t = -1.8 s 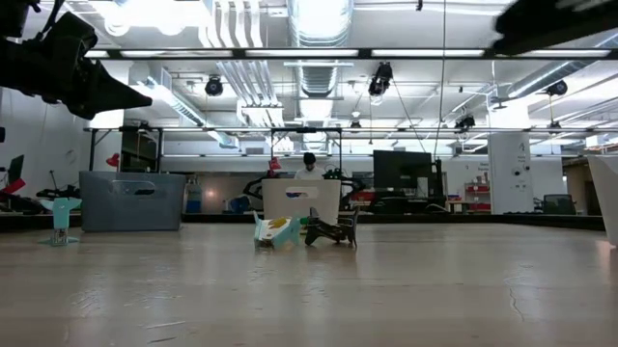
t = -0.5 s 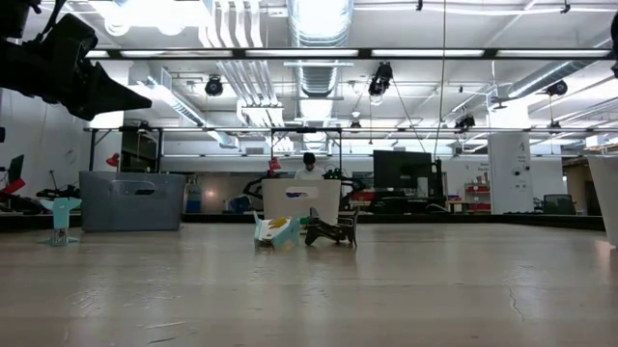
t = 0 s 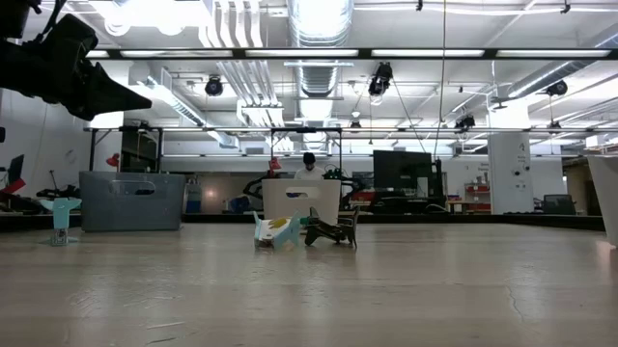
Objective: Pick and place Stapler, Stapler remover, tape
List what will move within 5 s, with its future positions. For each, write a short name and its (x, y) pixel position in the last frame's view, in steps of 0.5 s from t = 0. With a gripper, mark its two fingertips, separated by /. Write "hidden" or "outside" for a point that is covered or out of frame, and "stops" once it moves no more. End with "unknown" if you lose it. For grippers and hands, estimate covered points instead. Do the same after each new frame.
green tape dispenser: (315, 226) (315, 226) (315, 226) (315, 226) (315, 226) (315, 226) (315, 226) (315, 226) (320, 219) (349, 182) (434, 126)
right gripper: outside outside (529, 2)/(564, 21) (395, 30)/(409, 53) (328, 99)/(336, 116) (317, 173)/(326, 176) (301, 209)/(318, 213) (308, 222)/(327, 224) (322, 216)/(329, 218) (349, 183)/(354, 185) (433, 127)/(439, 129)

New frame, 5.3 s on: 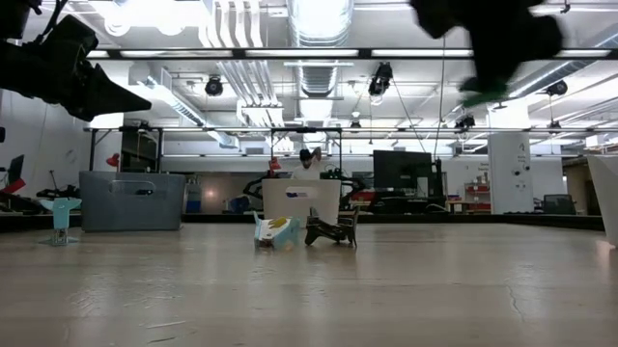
green tape dispenser: (485, 93) (615, 120) hidden hidden hidden hidden hidden hidden hidden hidden hidden
yellow tape dispenser: (280, 226) (280, 226) (280, 226) (280, 226) (280, 226) (280, 226) (280, 226) (280, 226) (280, 226) (284, 216) (324, 175)
right gripper: (483, 93)/(491, 95) (616, 124)/(616, 126) (616, 158)/(616, 161) (616, 151)/(616, 159) (481, 61)/(496, 83) (338, 98)/(351, 111) (291, 164)/(302, 170) (272, 218)/(283, 219) (279, 228)/(289, 223) (284, 219)/(290, 216) (323, 175)/(329, 176)

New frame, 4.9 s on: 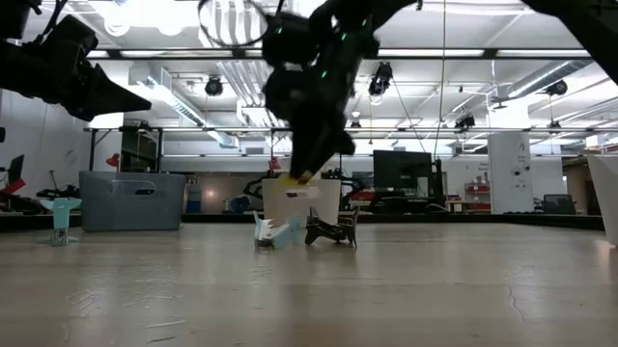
yellow tape dispenser: (295, 180) (441, 155) (587, 129) hidden hidden hidden hidden hidden hidden hidden hidden
left gripper: (152, 102)/(151, 107) (152, 102)/(151, 107) (152, 102)/(151, 107) (152, 102)/(151, 107) (152, 102)/(151, 107) (152, 102)/(151, 107) (152, 102)/(151, 107) (152, 102)/(151, 107) (152, 102)/(151, 107) (152, 102)/(151, 107) (153, 89)/(152, 95)
right gripper: (294, 180)/(300, 181) (441, 154)/(445, 155) (589, 127)/(589, 129) (616, 121)/(616, 128) (616, 121)/(616, 134) (480, 56)/(504, 80) (351, 72)/(382, 97) (329, 162)/(370, 180) (338, 186)/(365, 197) (347, 209)/(361, 214) (344, 217)/(349, 218)

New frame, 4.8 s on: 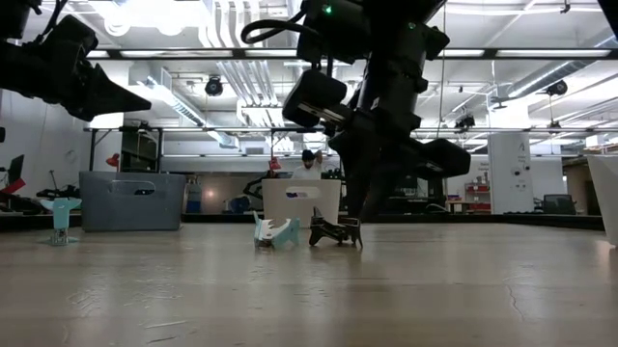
black staple remover: (336, 229) (314, 215) (272, 136) hidden hidden hidden hidden hidden hidden hidden hidden
light teal staple remover: (276, 232) (268, 230) (250, 231) stops
left gripper: (152, 102)/(151, 107) (154, 70)/(154, 76) (154, 57)/(154, 62) (142, 9)/(146, 12) (148, 0)/(156, 0) (159, 0)/(172, 0) (171, 0)/(188, 0) (177, 0)/(192, 0) (184, 0)/(193, 0) stops
right gripper: (352, 224)/(358, 225) (330, 206)/(336, 208) (293, 130)/(298, 133) (246, 22)/(251, 22) (225, 0)/(230, 0) (221, 0)/(225, 0) (219, 0)/(223, 0) (217, 0)/(222, 0) (214, 0)/(219, 0) (211, 0)/(216, 0) (209, 0)/(213, 0)

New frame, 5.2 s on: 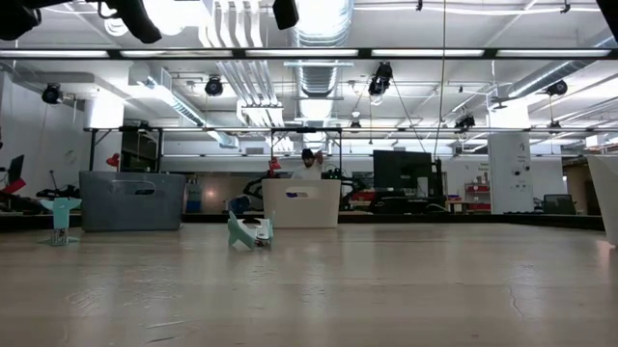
black staple remover: hidden hidden (169, 40) (146, 125) hidden hidden hidden hidden hidden hidden hidden
light teal staple remover: (250, 231) (250, 231) (250, 231) (250, 231) (250, 231) (250, 231) (250, 231) (250, 231) (251, 231) (247, 225) (204, 133)
left gripper: (189, 0)/(194, 0) (183, 0)/(188, 0) (168, 22)/(169, 25) (141, 106)/(138, 110) (136, 129)/(132, 139) (138, 134)/(132, 152) (157, 63)/(154, 73) (172, 6)/(170, 8) (172, 1)/(170, 4) stops
right gripper: (208, 0)/(212, 0) (205, 0)/(216, 0) (211, 0)/(223, 3) (221, 7)/(237, 29) (235, 33)/(252, 58) (249, 63)/(267, 85) (263, 125)/(285, 144) (268, 186)/(294, 203) (266, 219)/(288, 232) (261, 218)/(273, 225) (215, 127)/(221, 133)

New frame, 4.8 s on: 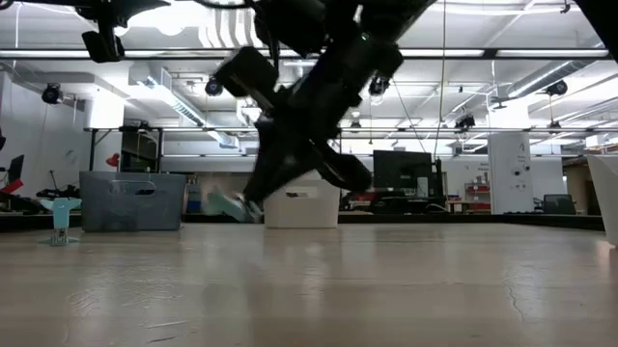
light teal staple remover: (233, 206) (171, 49) hidden hidden hidden hidden hidden (163, 51) (141, 122) (132, 163) hidden
left gripper: (172, 2)/(170, 5) (162, 0)/(169, 1) (164, 0)/(174, 0) (170, 0)/(179, 0) (175, 0)/(182, 0) (177, 0)/(181, 0) (172, 12)/(174, 14) (164, 43)/(163, 48) (146, 113)/(142, 118) (138, 153)/(132, 159) (143, 139)/(135, 150)
right gripper: (244, 197)/(251, 202) (182, 47)/(187, 53) (182, 2)/(187, 4) (191, 0)/(195, 0) (191, 0)/(196, 0) (190, 0)/(196, 0) (190, 0)/(199, 0) (192, 0)/(204, 2) (187, 0)/(200, 13) (179, 0)/(196, 23) (169, 6)/(189, 36)

